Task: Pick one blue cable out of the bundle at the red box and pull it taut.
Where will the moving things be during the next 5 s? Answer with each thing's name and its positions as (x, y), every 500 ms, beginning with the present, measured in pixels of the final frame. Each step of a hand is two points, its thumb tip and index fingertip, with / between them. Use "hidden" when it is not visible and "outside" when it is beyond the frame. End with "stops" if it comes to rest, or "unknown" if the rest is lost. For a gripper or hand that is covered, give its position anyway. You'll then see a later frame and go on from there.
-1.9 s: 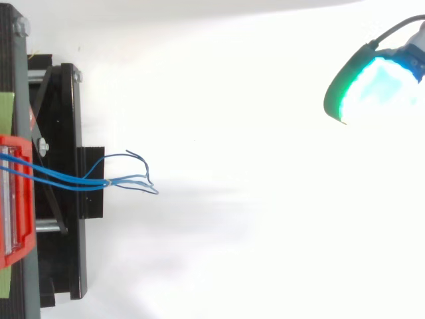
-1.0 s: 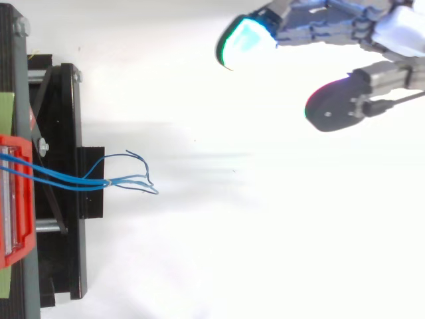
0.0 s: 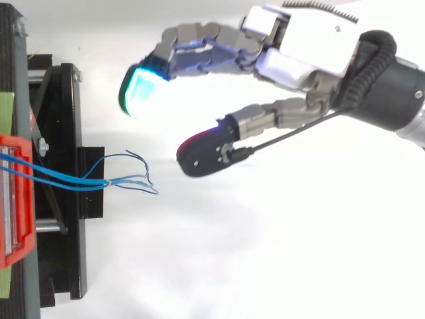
blue cable bundle: (81, 180) (81, 180) (81, 180) (86, 184) (86, 190) (86, 191) (84, 198) (84, 200) (85, 199) (84, 199) (81, 198)
five-fingered robot hand: (178, 157)/(135, 115) (139, 200)/(104, 169) (132, 216)/(95, 187) (120, 217)/(106, 201) (113, 217)/(102, 207) (106, 217)/(94, 210) (106, 229)/(93, 215) (108, 232)/(94, 216) (111, 231)/(98, 214) (113, 228)/(100, 212) (109, 220)/(97, 208)

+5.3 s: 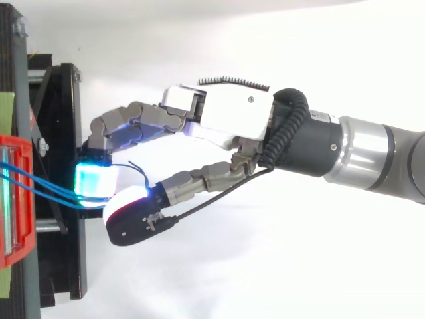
blue cable bundle: (80, 197) (81, 203) (99, 202) (119, 200) (131, 202) (136, 208) (133, 213) (128, 211) (123, 208) (122, 206) (121, 203)
five-fingered robot hand: (107, 216)/(94, 206) (102, 226)/(92, 220) (119, 222)/(112, 215) (134, 218)/(128, 214) (140, 217)/(137, 213) (148, 222)/(143, 214) (149, 226)/(145, 217) (143, 224)/(141, 216) (135, 219)/(136, 213) (133, 217)/(139, 213) (131, 214)/(141, 214)

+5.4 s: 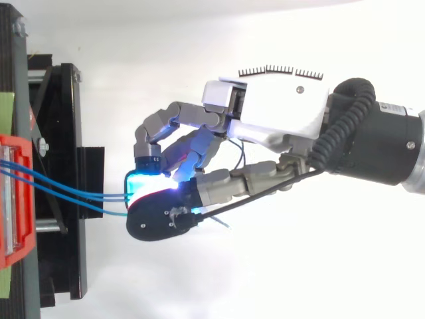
blue cable bundle: (121, 201) (119, 200) (118, 199) (116, 198) (114, 196) (112, 194) (113, 193) (116, 195) (117, 194) stops
five-fingered robot hand: (129, 212)/(143, 214) (131, 217)/(143, 216) (132, 223)/(142, 219) (141, 234)/(143, 220) (143, 234)/(145, 219) (128, 209)/(143, 214) (124, 202)/(142, 213) (124, 207)/(141, 214) (122, 206)/(141, 211) (122, 204)/(141, 207) (127, 201)/(140, 203)

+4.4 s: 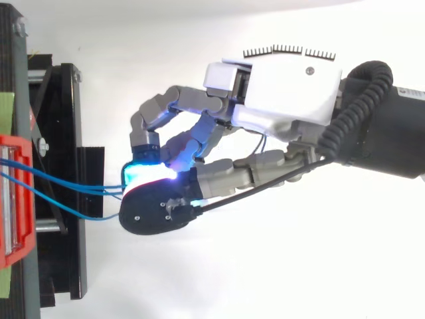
blue cable bundle: (118, 193) (117, 192) (113, 187) (111, 186) (112, 186) (113, 187) (112, 187) (112, 188) (113, 188) stops
five-fingered robot hand: (122, 205)/(141, 208) (126, 202)/(140, 204) (144, 221)/(141, 206) (141, 222)/(141, 207) (129, 206)/(141, 205) (130, 204)/(140, 206) (139, 216)/(139, 207) (148, 228)/(138, 209) (126, 207)/(137, 207) (123, 203)/(138, 205) (137, 223)/(141, 207)

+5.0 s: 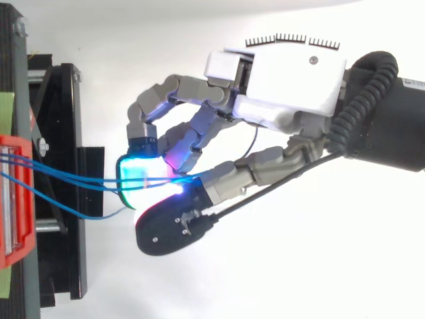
blue cable bundle: (116, 188) (114, 188) (114, 189) (114, 190) (116, 191) (118, 192) (118, 200) (119, 207) (121, 208) (125, 206) (126, 207)
five-fingered robot hand: (137, 223)/(141, 207) (125, 208)/(138, 207) (121, 205)/(137, 208) (131, 226)/(136, 212) (119, 203)/(136, 209) (115, 198)/(136, 208) (121, 208)/(136, 210) (131, 226)/(137, 212) (136, 226)/(142, 211) (139, 220)/(146, 209) (135, 208)/(147, 208)

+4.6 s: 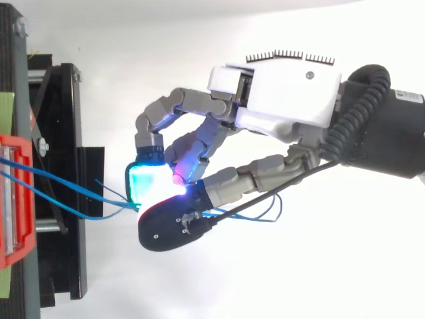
blue cable bundle: (126, 206) (126, 207) (126, 208) (124, 208) (122, 208) (121, 208) (121, 207) (120, 207) (119, 207) (117, 207) (115, 207)
five-fingered robot hand: (140, 219)/(147, 209) (133, 206)/(147, 208) (126, 193)/(147, 206) (132, 204)/(145, 207) (140, 222)/(142, 209) (146, 237)/(140, 211) (145, 237)/(141, 215) (143, 237)/(143, 219) (141, 238)/(142, 221) (140, 238)/(139, 222) (139, 239)/(136, 223)

